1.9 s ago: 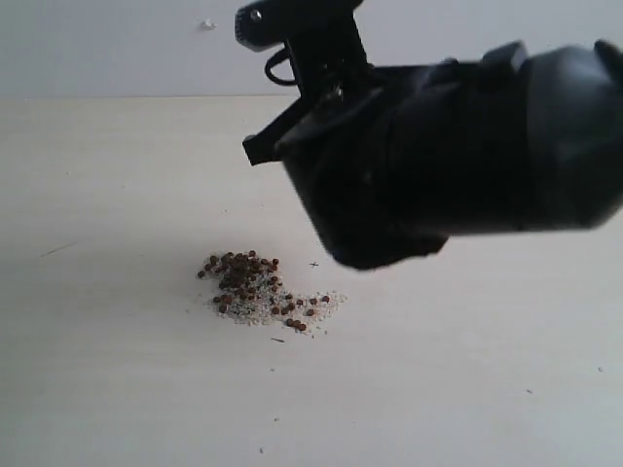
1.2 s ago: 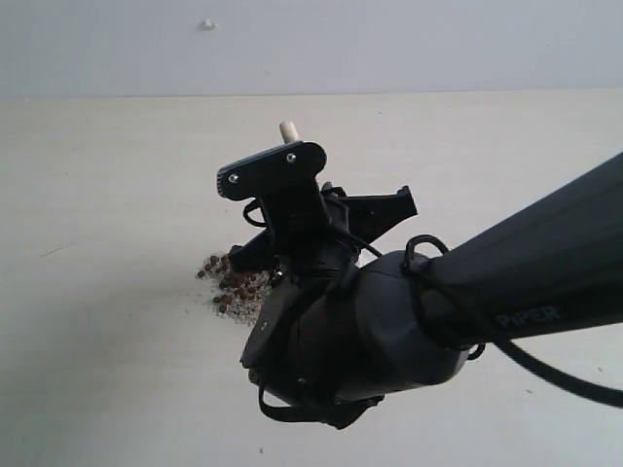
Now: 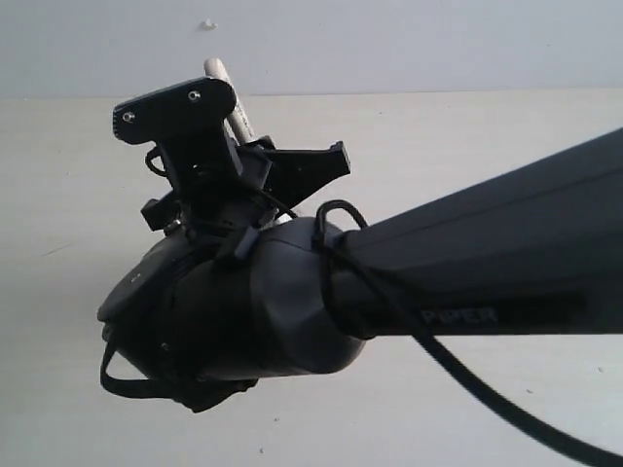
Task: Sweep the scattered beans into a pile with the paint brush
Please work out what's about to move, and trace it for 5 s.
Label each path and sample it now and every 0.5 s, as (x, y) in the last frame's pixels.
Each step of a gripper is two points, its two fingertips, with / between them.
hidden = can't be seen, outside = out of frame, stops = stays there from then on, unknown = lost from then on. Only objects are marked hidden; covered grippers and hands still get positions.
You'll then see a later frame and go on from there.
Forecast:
wide wooden paint brush: (277, 224) (243, 287) (261, 227) (332, 224) (278, 279) (217, 362) (231, 315) (209, 270) (198, 250) (347, 226) (414, 264)
black robot gripper: (251, 185)/(269, 179) (225, 253)/(242, 248) (231, 188)/(248, 180) (292, 185)/(309, 178) (206, 244)/(223, 230) (155, 348)/(157, 324) (184, 288)/(185, 266) (164, 244)/(165, 225) (148, 220)/(150, 200) (305, 184)/(318, 171) (378, 211)/(394, 200)

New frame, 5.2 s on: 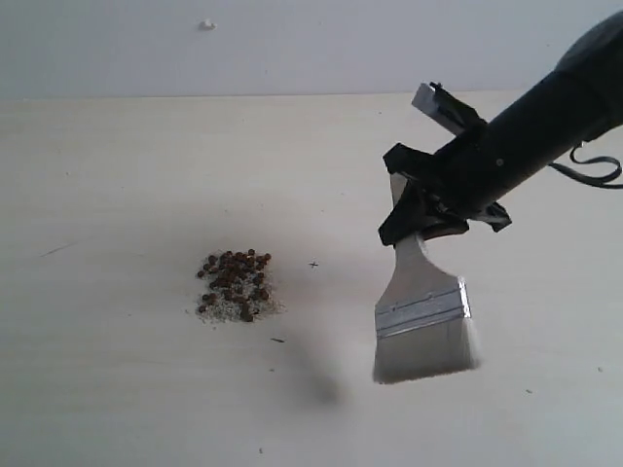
wide wooden paint brush: (419, 297) (365, 329) (375, 324) (385, 320) (392, 319) (388, 329) stops
black robot gripper: (385, 239)/(399, 228) (336, 269)/(345, 276) (344, 265)/(355, 271) (353, 261)/(365, 267) (365, 253)/(383, 259) (413, 219)/(442, 226) (510, 159)/(531, 159) outside outside outside outside

